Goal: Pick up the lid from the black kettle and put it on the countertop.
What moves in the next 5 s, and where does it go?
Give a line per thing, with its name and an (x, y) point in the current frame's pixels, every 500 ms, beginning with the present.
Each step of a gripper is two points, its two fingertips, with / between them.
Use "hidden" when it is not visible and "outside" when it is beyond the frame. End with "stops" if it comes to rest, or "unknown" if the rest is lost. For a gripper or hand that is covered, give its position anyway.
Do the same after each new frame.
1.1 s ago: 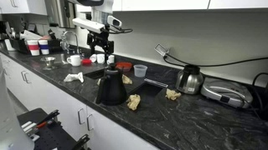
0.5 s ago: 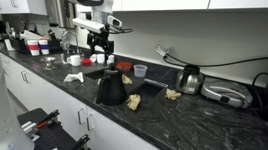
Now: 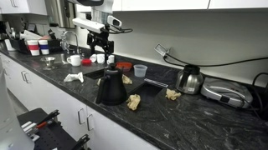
black kettle lid: (113, 68) (113, 68) (113, 68) (113, 68) (113, 68) (113, 68) (113, 68) (113, 68) (113, 68) (114, 67) (118, 64)
gripper: (106, 60)/(94, 55) (108, 57)/(95, 53) (115, 54)/(101, 52) (118, 56)/(104, 54) (114, 61)/(102, 58) (117, 65)/(106, 61) (120, 68)/(109, 64) (120, 67)/(109, 63) (118, 67)/(113, 65) (119, 66)/(114, 64) (123, 61)/(118, 59)

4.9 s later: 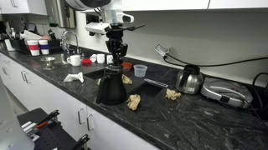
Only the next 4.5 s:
black kettle lid: (116, 65) (124, 63) (133, 72) (133, 84) (133, 96) (134, 103) (134, 106) stops
gripper: (121, 63)/(116, 62) (129, 58)/(124, 57) (140, 67)/(137, 64) (138, 83)/(136, 79) (140, 95)/(137, 91) (141, 100)/(138, 96) (140, 103)/(138, 98) (140, 103)/(137, 97) (143, 99)/(137, 90) (145, 96)/(138, 87)

